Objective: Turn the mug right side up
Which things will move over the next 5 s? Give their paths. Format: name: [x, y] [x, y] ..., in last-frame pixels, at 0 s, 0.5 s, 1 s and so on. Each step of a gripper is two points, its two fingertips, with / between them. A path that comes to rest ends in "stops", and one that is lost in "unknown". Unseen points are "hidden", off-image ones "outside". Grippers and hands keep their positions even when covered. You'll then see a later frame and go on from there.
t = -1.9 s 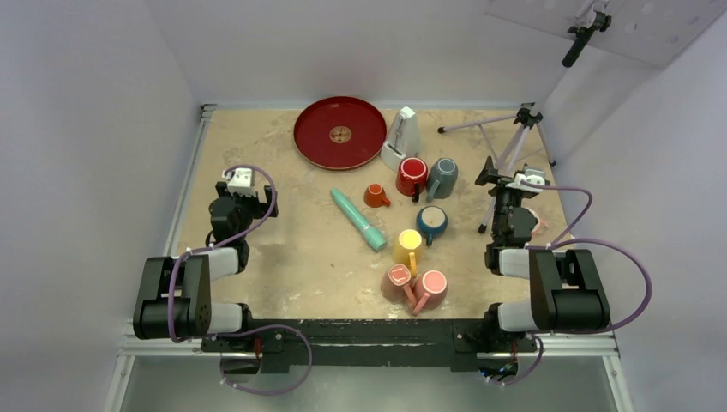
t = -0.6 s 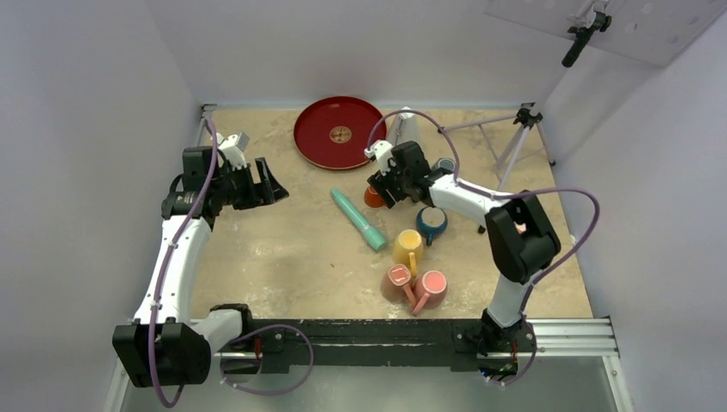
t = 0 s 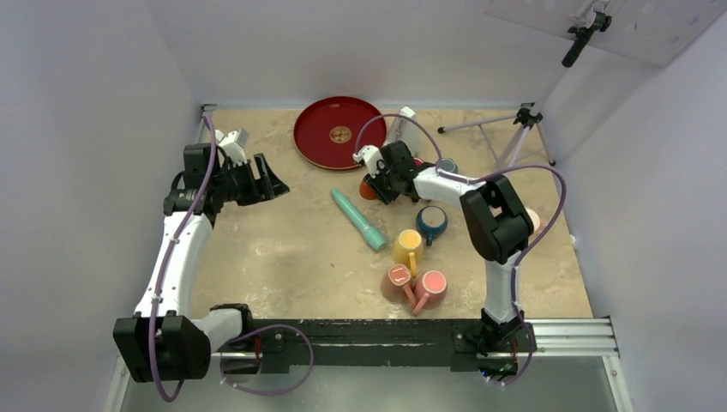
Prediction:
small orange mug: [370, 189] [366, 180] [340, 99] [325, 104] [311, 111] [301, 117] hidden hidden hidden [319, 151] [319, 152]
robot's left gripper: [269, 193]/[288, 188] [278, 190]/[293, 185] [297, 127]/[306, 124] [319, 116]/[324, 116] [325, 114]/[325, 114] [308, 114]/[308, 114] [326, 148]/[326, 148] [323, 161]/[324, 162] [328, 135]/[336, 152] [352, 160]/[358, 175] [344, 174]/[344, 175]
robot's right gripper: [379, 197]/[384, 191] [375, 189]/[376, 188] [342, 117]/[343, 116] [331, 126]/[332, 125] [321, 136]/[323, 132] [331, 150]/[345, 142] [355, 145]/[373, 137] [359, 151]/[378, 143] [363, 152]/[382, 144] [378, 151]/[398, 143] [370, 177]/[389, 166]

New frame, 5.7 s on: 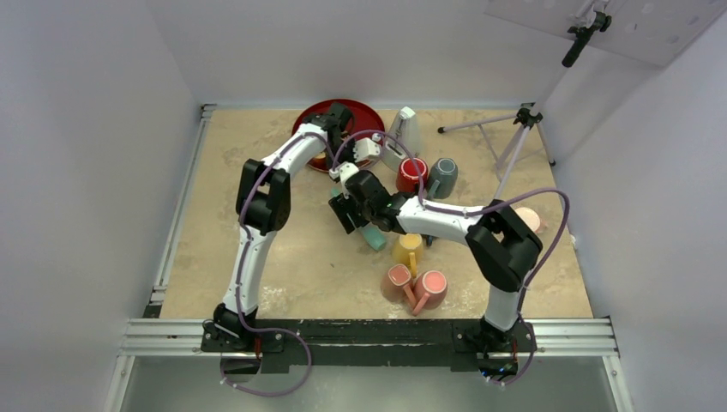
small orange mug: [319, 154] [318, 155] [317, 157] [314, 161] [311, 166] [303, 177] [296, 200] [295, 221] [297, 235] [298, 254] [298, 255]
round dark red tray: [338, 135] [338, 135] [337, 137] [336, 141] [335, 147] [331, 158] [326, 181] [327, 201] [330, 212] [331, 231] [331, 232]
teal toy microphone: [359, 220] [356, 222] [365, 195] [411, 174] [448, 163] [478, 147] [482, 167] [474, 188] [464, 196] stops
robot's left gripper: [344, 175]/[344, 175] [343, 175]/[343, 175] [341, 176]/[341, 176] [338, 186]/[338, 186] [335, 189]/[335, 189] [330, 197]/[330, 197] [319, 229]/[319, 229] [320, 251]/[320, 251] [322, 265]/[322, 267] [324, 283]/[322, 291] [334, 219]/[338, 231]
robot's right gripper: [345, 221]/[363, 207] [354, 227]/[362, 222] [362, 202]/[370, 195] [421, 160]/[431, 157] [443, 166]/[453, 163] [469, 156]/[481, 156] [475, 173]/[486, 172] [469, 192]/[480, 191] [468, 183]/[486, 184] [435, 164]/[459, 162] [411, 188]/[428, 186]

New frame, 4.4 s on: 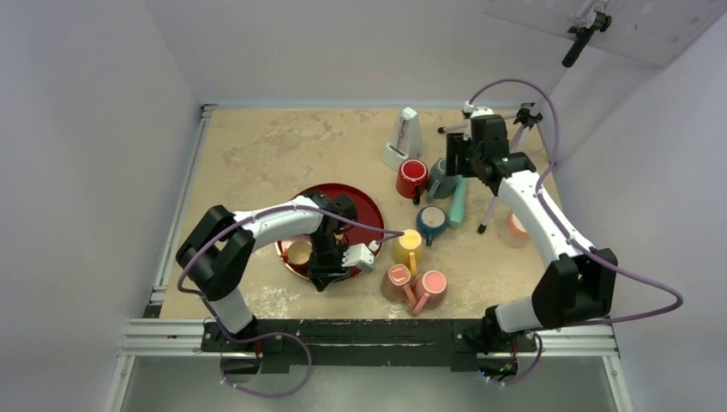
red mug: [411, 178] [411, 178] [409, 176] [406, 175] [384, 151] [359, 134] [347, 143] [313, 179] [300, 199] [296, 206] [291, 216]
robot's left gripper: [324, 283]/[322, 292] [335, 223]/[338, 235] [335, 217]/[340, 229] [334, 217]/[341, 231] [331, 173]/[345, 179] [350, 143]/[358, 142] [353, 140]/[354, 140] [317, 187]/[319, 188] [308, 213]/[310, 215] [298, 220]/[300, 222] [292, 227]/[298, 234]
robot's right gripper: [449, 166]/[473, 165] [410, 181]/[427, 179] [412, 193]/[424, 191] [416, 191]/[419, 191] [385, 162]/[387, 162] [360, 158]/[361, 157] [350, 156]/[352, 155] [354, 198]/[370, 192] [409, 166]/[434, 165] [437, 178]/[460, 182] [433, 182]/[452, 187]

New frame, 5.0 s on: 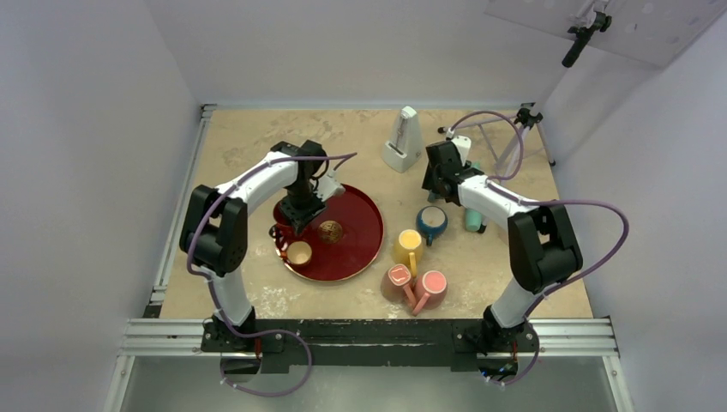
grey mug: [442, 179] hidden [421, 143] [396, 141] [375, 143] [347, 154] [331, 173] [317, 190] stops
yellow mug: [408, 248] [408, 248] [408, 248] [408, 248] [408, 248] [408, 248] [408, 248] [408, 248] [408, 247] [411, 242] [421, 204]
dark blue mug: [432, 223] [432, 223] [432, 223] [432, 223] [432, 223] [432, 223] [432, 223] hidden hidden hidden [446, 215]
robot's left gripper: [292, 227]/[298, 234] [302, 204]/[317, 219] [331, 153]/[348, 158] [364, 138]/[373, 135] [371, 127]/[371, 126] [338, 166]/[339, 167] [323, 202]/[323, 202] [323, 200]/[325, 202] [323, 196]/[333, 207] [322, 190]/[334, 203] [329, 187]/[345, 200]
robot's right gripper: [433, 183]/[451, 187] [441, 185]/[443, 185] [425, 157]/[427, 158] [391, 143]/[392, 143] [379, 141]/[381, 142] [375, 166]/[399, 169] [404, 188]/[432, 189] [403, 233]/[427, 232] [408, 252]/[427, 251] [406, 252]/[421, 251] [413, 237]/[416, 237]

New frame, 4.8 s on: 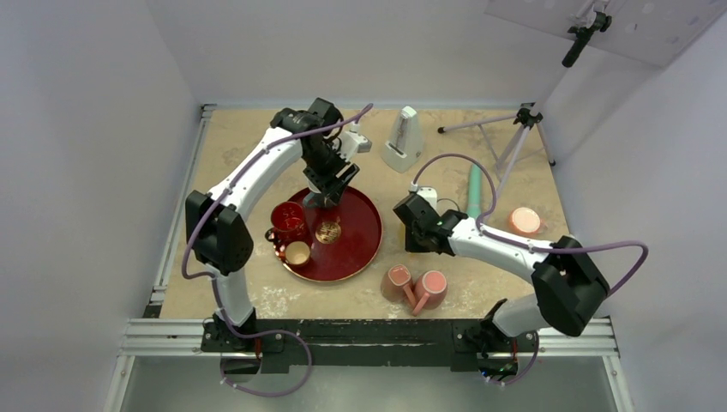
yellow mug: [413, 237] [432, 153] [423, 133] [395, 148] [367, 162] [354, 206] [350, 204] [351, 200] stops
dark blue mug: [445, 215] [446, 214] [446, 214] [446, 214] [446, 214] [446, 214] [446, 214] [446, 214] [449, 212] [433, 169] [417, 142]
robot's left gripper: [326, 190]/[338, 203] [340, 160]/[358, 170] [373, 135]/[382, 140] [385, 134]/[387, 136] [371, 164]/[371, 164] [358, 214]/[359, 215] [354, 211]/[355, 212] [354, 203]/[358, 214] [358, 200]/[363, 213] [346, 175]/[361, 189] [382, 138]/[393, 146]
robot's right gripper: [411, 244]/[414, 244] [409, 178]/[412, 178] [397, 151]/[399, 151] [385, 153]/[386, 153] [386, 175]/[404, 179] [429, 188]/[456, 196] [438, 212]/[460, 219] [439, 224]/[456, 230] [444, 228]/[445, 229] [429, 199]/[431, 200] [404, 162]/[406, 163]

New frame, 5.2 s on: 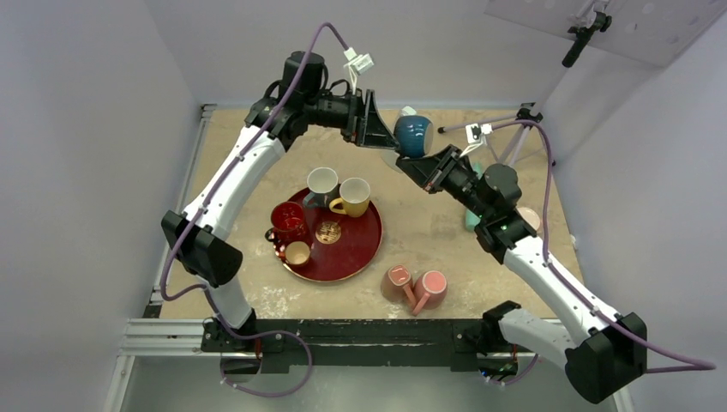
dark blue mug: [412, 135] [399, 132] [350, 178] [321, 218] [321, 225] stops
salmon pink mug: [398, 283] [398, 283] [398, 283] [398, 283] [398, 283] [398, 283] [398, 283] hidden hidden hidden [417, 206]
robot's left gripper: [389, 140]/[399, 144] [398, 141]/[398, 141] [348, 204]/[349, 206] [323, 231]/[323, 233] [325, 239]/[325, 240] [322, 235]/[321, 250] [326, 221]/[328, 241] [325, 226]/[328, 245] [326, 227]/[329, 246] [326, 228]/[330, 247] [334, 195]/[348, 211]
robot's right gripper: [399, 161]/[400, 161] [383, 160]/[384, 160] [392, 185]/[414, 184] [405, 191]/[430, 191] [405, 194]/[430, 194] [402, 211]/[426, 209] [389, 290]/[413, 282] [394, 308]/[413, 300] [392, 303]/[416, 293] [392, 288]/[394, 287] [404, 239]/[407, 240]

